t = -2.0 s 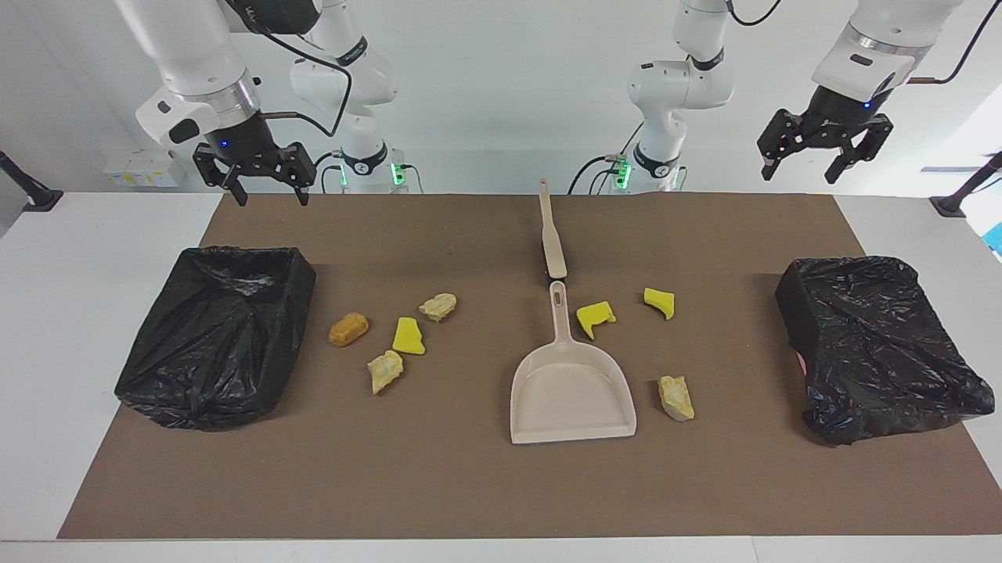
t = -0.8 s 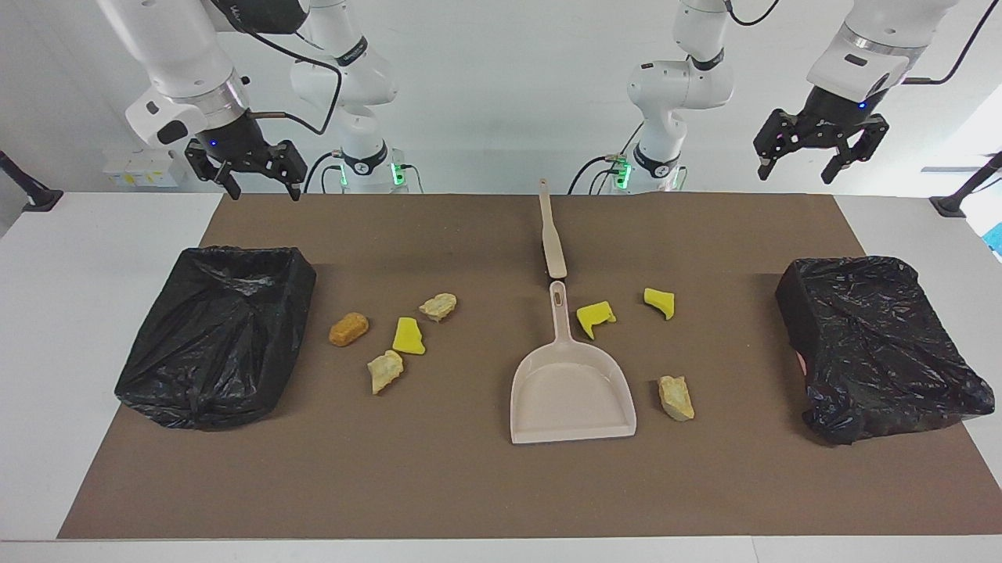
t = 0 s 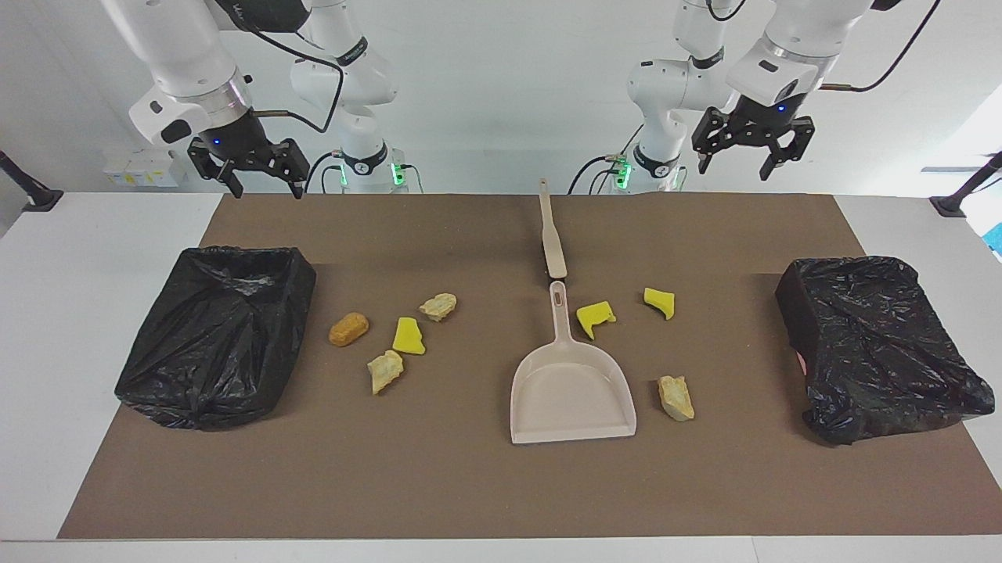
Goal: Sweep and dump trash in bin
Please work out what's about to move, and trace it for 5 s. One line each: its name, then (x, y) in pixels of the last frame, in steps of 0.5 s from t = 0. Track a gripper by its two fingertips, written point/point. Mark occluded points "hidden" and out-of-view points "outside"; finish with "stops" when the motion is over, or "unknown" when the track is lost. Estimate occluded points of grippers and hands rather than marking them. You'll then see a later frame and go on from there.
beige hand brush: (551, 236) (551, 236) (551, 236) (551, 236) (551, 236) hidden hidden hidden hidden (568, 242) (589, 270)
robot's left gripper: (706, 170)/(763, 176) (641, 167)/(692, 172) (598, 178)/(644, 179) (575, 184)/(618, 185) (553, 187)/(593, 189) (542, 197)/(580, 199) (531, 211)/(567, 212) (537, 213)/(563, 214) (551, 212)/(561, 212) (568, 230)/(579, 229) (600, 256)/(611, 256)
robot's right gripper: (241, 195)/(297, 196) (248, 197)/(304, 198) (288, 214)/(343, 211) (377, 239)/(428, 236) (458, 278)/(507, 274) (514, 306)/(559, 302) (533, 309)/(574, 304) (544, 312)/(565, 309) (540, 319)/(554, 317) (522, 321)/(537, 316) (471, 308)/(484, 299)

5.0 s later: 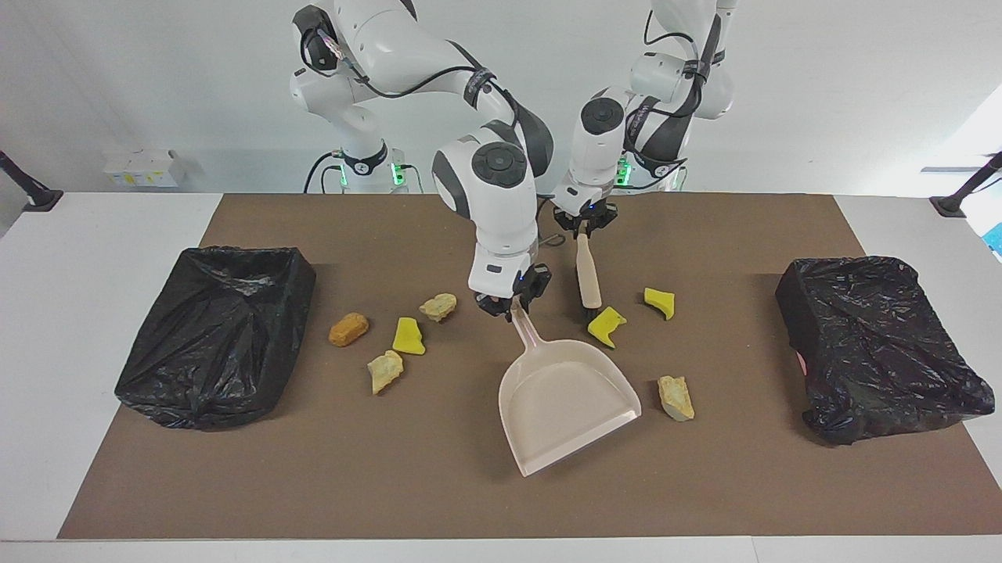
beige dustpan: (562, 394) (525, 342) (502, 312) (481, 302) (483, 302) (485, 302) stops
beige hand brush: (587, 269) (639, 295) (676, 309) (690, 338) (704, 361) (717, 383) (699, 380) (643, 344) (591, 307) (590, 279) (683, 271)
yellow and green sponge piece: (606, 325) (653, 359) (673, 371) (665, 383) (677, 388) (689, 393) (680, 390) (628, 359) (568, 325) (558, 317) (572, 321)
pale bread chunk: (675, 397) (675, 397) (674, 398) (670, 400) (672, 400) (675, 400) (660, 389) (611, 357) (556, 330) (539, 321) (543, 319)
robot's left gripper: (599, 256)/(610, 255) (632, 252)/(643, 251) (670, 265)/(683, 266) (691, 306)/(704, 309) (709, 333)/(722, 336) (732, 346)/(745, 350) (711, 338)/(723, 343) (658, 299)/(669, 305) (586, 262)/(597, 265) (610, 223)/(621, 226) (674, 230)/(685, 230)
robot's right gripper: (472, 309)/(485, 300) (444, 290)/(453, 278) (423, 280)/(428, 267) (413, 286)/(414, 274) (416, 287)/(417, 275) (416, 288)/(417, 276) (416, 288)/(417, 276) (416, 288)/(417, 276) (416, 289)/(418, 278) stops

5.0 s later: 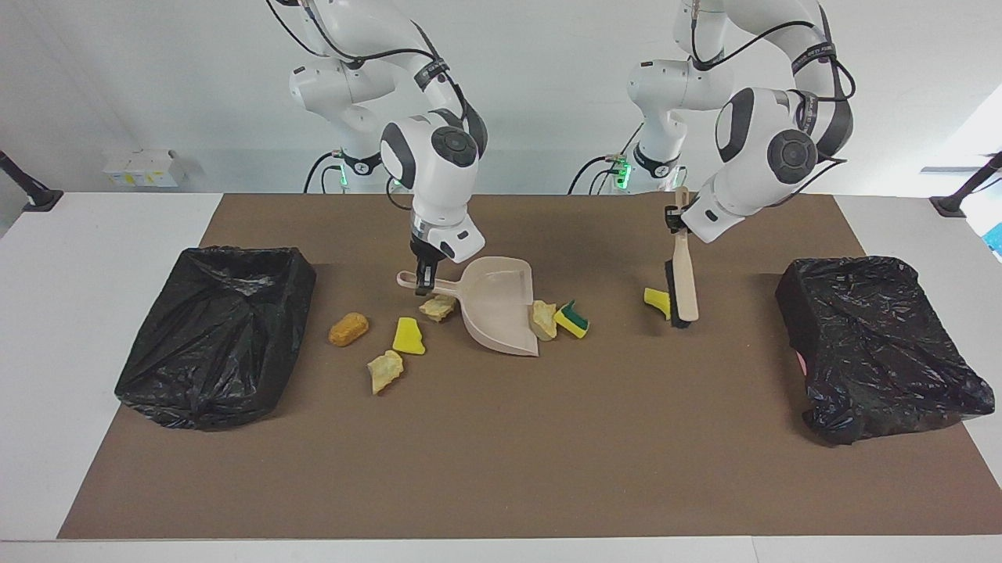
beige dustpan: (492, 302) (499, 300) (520, 296) (527, 296) (533, 297) (534, 300) (527, 308) (517, 306) (494, 303) (413, 300) (351, 294)
beige hand brush: (683, 271) (702, 272) (670, 283) (650, 285) (585, 271) (579, 266) (591, 247) (587, 236) (578, 228) (560, 214) (554, 208)
yellow and green sponge piece: (571, 321) (576, 319) (595, 319) (597, 318) (551, 295) (545, 297) (540, 304) (531, 302) (509, 298) (427, 295) (363, 289)
small yellow sponge piece: (659, 302) (659, 302) (649, 303) (631, 305) (559, 285) (551, 287) (548, 293) (540, 292) (521, 288) (446, 284) (386, 278)
pale bread chunk: (543, 319) (549, 318) (569, 312) (573, 311) (545, 310) (538, 314) (533, 320) (523, 318) (500, 315) (415, 313) (351, 309)
robot's left gripper: (672, 229)/(684, 230) (688, 234)/(699, 233) (653, 247)/(663, 245) (617, 245)/(627, 245) (579, 233)/(590, 235) (565, 229)/(576, 230) (577, 204)/(588, 203) (569, 195)/(579, 195) (556, 186)/(566, 185) (542, 179)/(552, 178) (541, 179)/(550, 178)
robot's right gripper: (420, 295)/(421, 283) (428, 298)/(427, 286) (449, 297)/(448, 286) (456, 297)/(455, 286) (462, 298)/(462, 287) (463, 301)/(462, 291) (454, 308)/(454, 297) (432, 301)/(434, 289) (368, 292)/(372, 278) (280, 287)/(286, 273) (190, 274)/(199, 259)

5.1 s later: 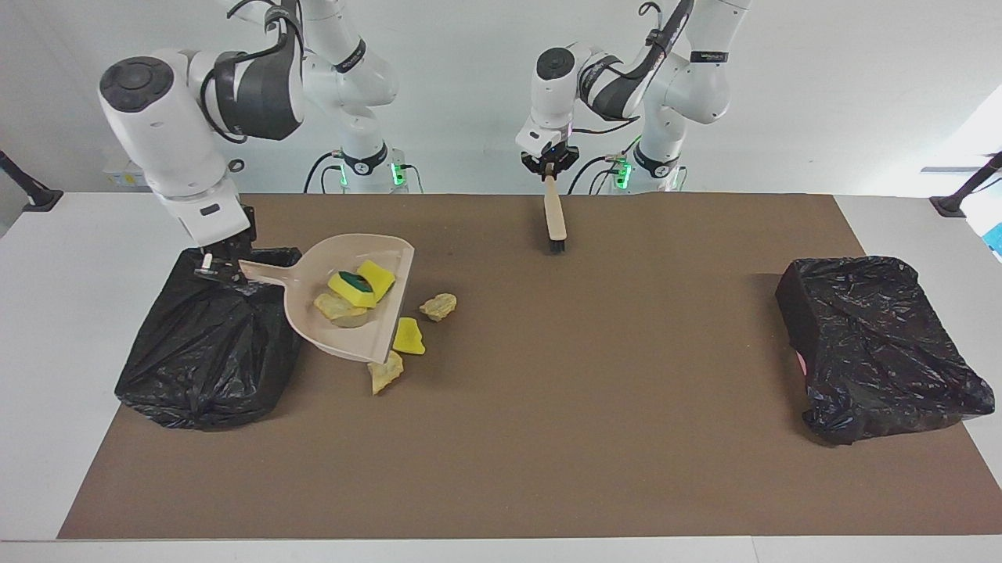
beige dustpan: (340, 292) (234, 276) (206, 278) (189, 275) (178, 277) (172, 269) (161, 262) (172, 262) (203, 268) (247, 272) (313, 276)
yellow and green sponge piece: (352, 288) (241, 269) (213, 272) (201, 272) (199, 279) (235, 291) (258, 290) (253, 286) (255, 288) hidden (247, 283)
small yellow sponge piece: (376, 277) (270, 260) (242, 265) (227, 265) (222, 269) (247, 275) (244, 284) (232, 288) hidden hidden (227, 288)
pale bread chunk: (340, 308) (228, 288) (198, 288) (185, 285) (182, 290) (217, 294) (272, 287) (269, 286) (269, 285) hidden hidden
robot's left gripper: (541, 179)/(550, 178) (541, 180)/(551, 179) (543, 194)/(563, 192) (555, 214)/(593, 217) (619, 229)/(664, 234) (672, 223)/(724, 228) (717, 191)/(773, 194) (735, 177)/(793, 180) (748, 178)/(806, 181) (755, 176)/(811, 177) (762, 178)/(818, 179)
robot's right gripper: (167, 267)/(176, 253) (111, 253)/(122, 240) (84, 242)/(95, 229) (85, 238)/(96, 226) (71, 226)/(83, 214) (66, 219)/(78, 206) (48, 207)/(61, 195) (46, 206)/(58, 193) (98, 227)/(110, 214) (150, 244)/(162, 231) (218, 260)/(228, 247)

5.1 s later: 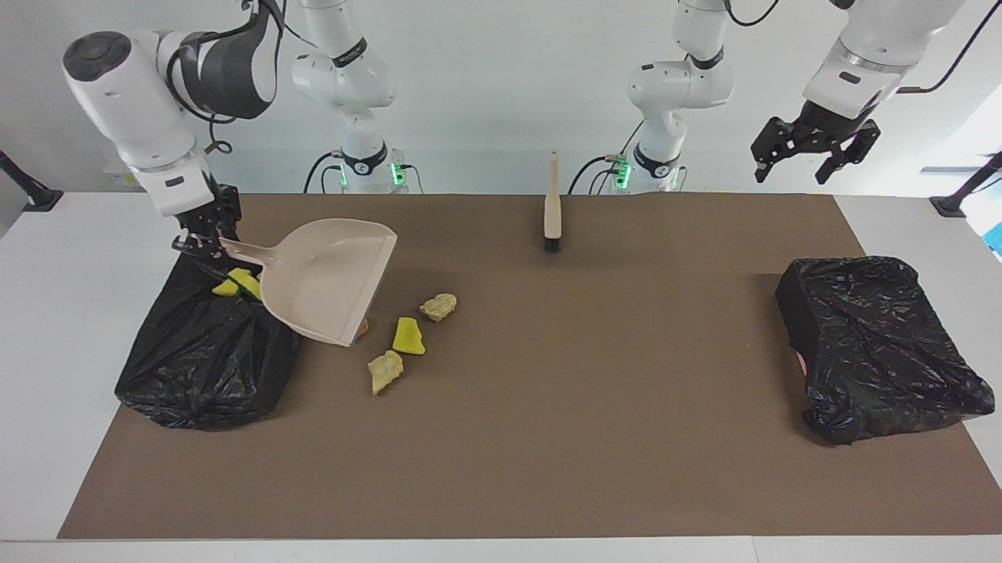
beige dustpan: (321, 277) (378, 280) (485, 292) (563, 309) (581, 331) (574, 346) (565, 353) stops
robot's right gripper: (230, 262)/(239, 249) (325, 280)/(330, 267) (415, 286)/(421, 274) (475, 296)/(480, 284) (501, 294)/(510, 284) (516, 284)/(528, 278) (543, 286)/(556, 284) (537, 285)/(572, 284) (534, 265)/(576, 264) (542, 213)/(580, 215) (540, 178)/(575, 180)

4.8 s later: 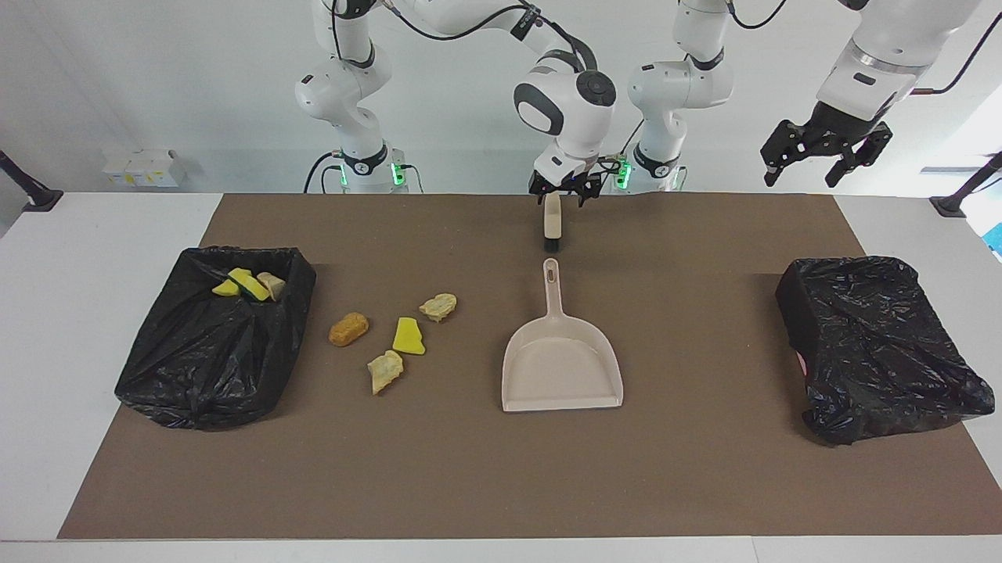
beige hand brush: (553, 208) (553, 208) (553, 208) (547, 208) (527, 210) (444, 216) (413, 232) (333, 290) (340, 313) (378, 315) (398, 309)
orange-brown nugget: (349, 328) (349, 328) (349, 328) (349, 328) (349, 328) (349, 328) (349, 328) (349, 328) (362, 326) (397, 321) (421, 317)
yellow sponge wedge: (409, 336) (409, 336) (409, 336) (409, 336) (409, 336) (409, 336) (409, 336) (409, 336) (412, 336) (421, 335) (437, 333)
pale bread chunk: (385, 371) (385, 371) (385, 371) (385, 371) (385, 371) (385, 371) (385, 371) (385, 371) (392, 371) (410, 373) (422, 375)
robot's left gripper: (772, 182)/(828, 182) (793, 180)/(849, 178) (789, 178)/(845, 177) (734, 175)/(791, 179) (651, 201)/(704, 204) (600, 230)/(649, 234) (547, 259)/(592, 263) (530, 280)/(573, 283) (535, 285)/(577, 289) (536, 289)/(577, 292) (545, 294)/(566, 295)
robot's right gripper: (541, 186)/(578, 189) (535, 170)/(570, 172) (540, 173)/(567, 176) (546, 180)/(556, 181) (527, 175)/(537, 177) (446, 174)/(457, 177) (375, 209)/(386, 212) (320, 251)/(333, 254) (332, 278)/(344, 279) (362, 282)/(374, 280) (392, 274)/(403, 272)

